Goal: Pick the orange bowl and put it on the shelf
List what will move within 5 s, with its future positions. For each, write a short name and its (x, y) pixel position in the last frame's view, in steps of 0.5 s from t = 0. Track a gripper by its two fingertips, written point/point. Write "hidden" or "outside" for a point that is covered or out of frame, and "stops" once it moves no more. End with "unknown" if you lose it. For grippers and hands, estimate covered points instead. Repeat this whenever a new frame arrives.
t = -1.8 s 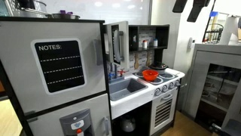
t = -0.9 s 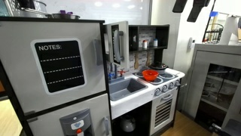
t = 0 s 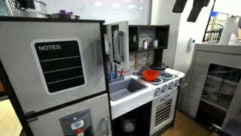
gripper: (190, 21)/(178, 13) (179, 42)/(166, 38) (167, 52)/(154, 51) (163, 60)/(151, 61) (163, 60)/(151, 60) (162, 59)/(150, 59) (161, 56)/(150, 56) (164, 57)/(153, 57) (167, 63)/(156, 62) (166, 65)/(155, 64) (166, 67)/(155, 65)

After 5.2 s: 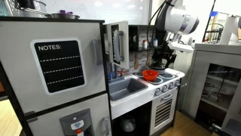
orange bowl: (150, 75) (150, 75) (150, 75) (150, 75) (150, 75) (151, 75) (151, 75) (152, 75) (159, 73) (170, 70) (177, 65)
gripper: (165, 68)/(154, 66) (162, 68)/(151, 65) (163, 72)/(153, 69) (164, 75)/(153, 72) (164, 76)/(153, 73) (160, 77)/(154, 75) (157, 76)/(156, 76) (157, 76)/(157, 76) (165, 73)/(164, 73) (177, 70)/(176, 70) (184, 64)/(183, 64)

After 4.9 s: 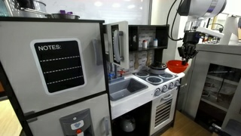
orange bowl: (177, 66) (174, 57) (164, 51) (160, 47) (163, 43) (161, 41) (159, 40) (156, 39) (154, 39) stops
gripper: (184, 65)/(183, 65) (182, 57)/(181, 57) (172, 53)/(171, 52) (168, 49)/(167, 48) (171, 45)/(170, 45) (170, 41)/(169, 40) (166, 42)/(165, 41) (162, 42)/(161, 41) (160, 42)/(160, 41) stops

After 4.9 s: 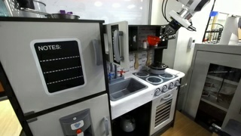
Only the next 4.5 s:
gripper: (159, 43)/(158, 42) (158, 44)/(158, 43) (159, 46)/(156, 43) (162, 46)/(155, 40) (163, 47)/(156, 38) (166, 48)/(160, 39) (176, 50)/(170, 40) (186, 56)/(177, 46) (188, 62)/(175, 53) (187, 66)/(175, 63)

